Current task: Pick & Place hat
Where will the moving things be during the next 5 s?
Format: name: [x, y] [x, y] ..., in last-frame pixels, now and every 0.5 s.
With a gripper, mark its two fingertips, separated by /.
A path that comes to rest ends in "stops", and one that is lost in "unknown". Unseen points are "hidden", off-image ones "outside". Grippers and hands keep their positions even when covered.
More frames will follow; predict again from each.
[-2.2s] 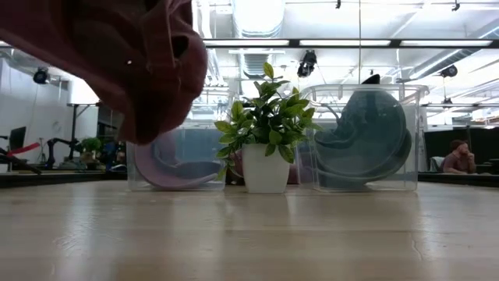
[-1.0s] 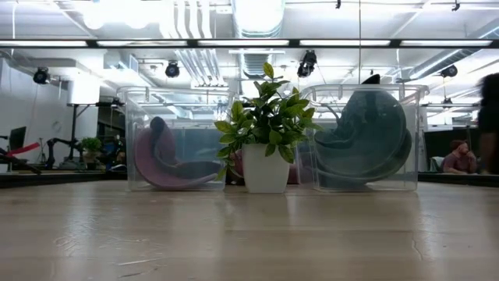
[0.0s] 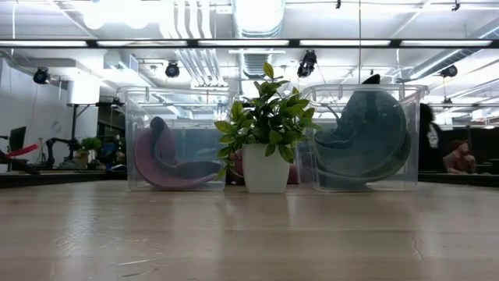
dark red cap: hidden hidden hidden [181, 105] [183, 116] [183, 123] stops
left gripper: outside outside outside [157, 56]/[162, 52] [165, 68]/[171, 65] [167, 66]/[188, 42] [154, 34]/[175, 5] [140, 31]/[153, 2] [129, 29]/[136, 0] outside outside

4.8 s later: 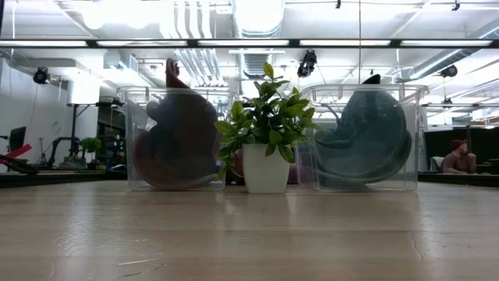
dark red cap: [183, 123] [183, 123] [183, 123] [183, 123] [185, 117] [185, 115] [184, 117] [184, 118] [185, 110] [186, 107] [185, 114]
left gripper: outside [161, 56]/[185, 47] [163, 61]/[186, 54] [162, 79]/[185, 74] [165, 89]/[177, 86] [167, 89]/[172, 87] [169, 87]/[174, 85] [178, 80]/[183, 77] [170, 71]/[175, 69] [182, 69]/[187, 67] [178, 71]/[183, 69]

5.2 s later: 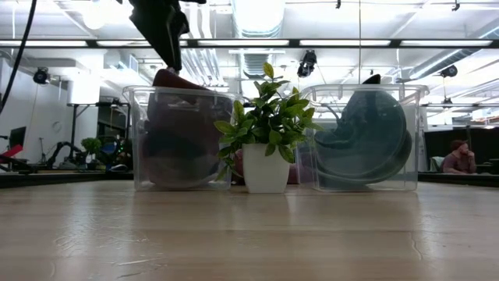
left gripper: [176, 72]/[181, 69] [180, 18]/[184, 16] outside outside outside outside outside outside outside outside outside
right gripper: outside outside outside outside outside [269, 0]/[274, 5] [292, 52]/[305, 59] [300, 91]/[316, 98] [297, 122]/[315, 127] [295, 152]/[314, 156] [299, 159]/[307, 161]

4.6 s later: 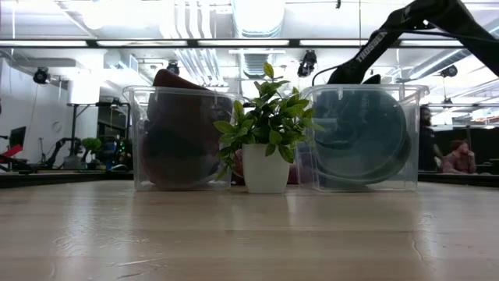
dark red cap: [184, 116] [184, 116] [184, 116] [184, 116] [184, 116] [184, 116] [184, 116] [184, 116] [172, 116] stops
dark red cap: [273, 164] [273, 164] [273, 160] [274, 148] [274, 116] [269, 72] [237, 70] [198, 80] [179, 77] [179, 78] [179, 85]
clear plastic bin: [183, 138] [183, 138] [183, 138] [183, 138] [183, 138] [183, 138] [183, 138] [183, 138] [165, 137] stops
pink cap: [179, 158] [179, 158] [179, 158] [179, 158] [179, 158] [179, 158] [179, 158] [179, 158] [165, 160] stops
right gripper: [295, 158]/[313, 162] [300, 159]/[306, 161] [300, 151]/[304, 153] [300, 118]/[304, 119] [300, 76]/[304, 78] [293, 34]/[297, 36] [256, 47]/[260, 49] [211, 73]/[215, 75] [191, 70]/[196, 72] [185, 63]/[189, 64] [183, 53]/[188, 54]

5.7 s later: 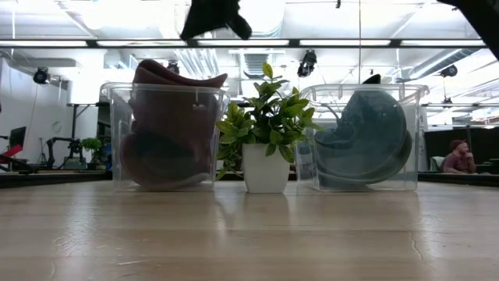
dark red cap: [172, 116] [172, 120] [172, 127] [172, 126] [172, 126] [172, 126] [172, 126] [172, 130] [170, 136] stops
dark red cap: [179, 94] [177, 101] [175, 111] [175, 109] [175, 109] [175, 109] [175, 109] [175, 114] [174, 121] stops
left gripper: outside outside outside outside [186, 20]/[189, 18] [186, 60]/[190, 59] [179, 119]/[184, 119] [175, 137]/[179, 137] [170, 146]/[174, 146] [173, 136]/[178, 136] [177, 73]/[182, 72]
right gripper: [180, 38]/[185, 41] [173, 69]/[178, 71] [189, 86]/[194, 87] [263, 5]/[266, 6] outside outside outside outside outside outside outside

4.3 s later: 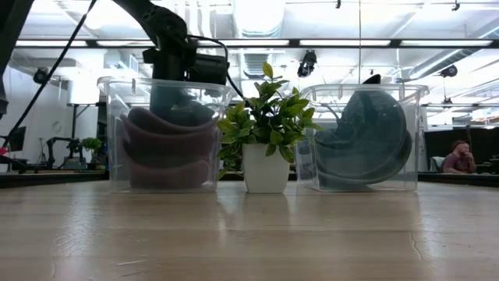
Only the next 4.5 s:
left gripper: [167, 151]/[172, 151] [182, 112]/[187, 112] [170, 14]/[175, 13] outside outside outside outside [93, 4]/[96, 3] [111, 27]/[113, 22] [123, 50]/[125, 45]
right gripper: outside outside outside outside outside outside outside [380, 17]/[380, 22] [399, 27]/[398, 32] [402, 34]/[401, 39]

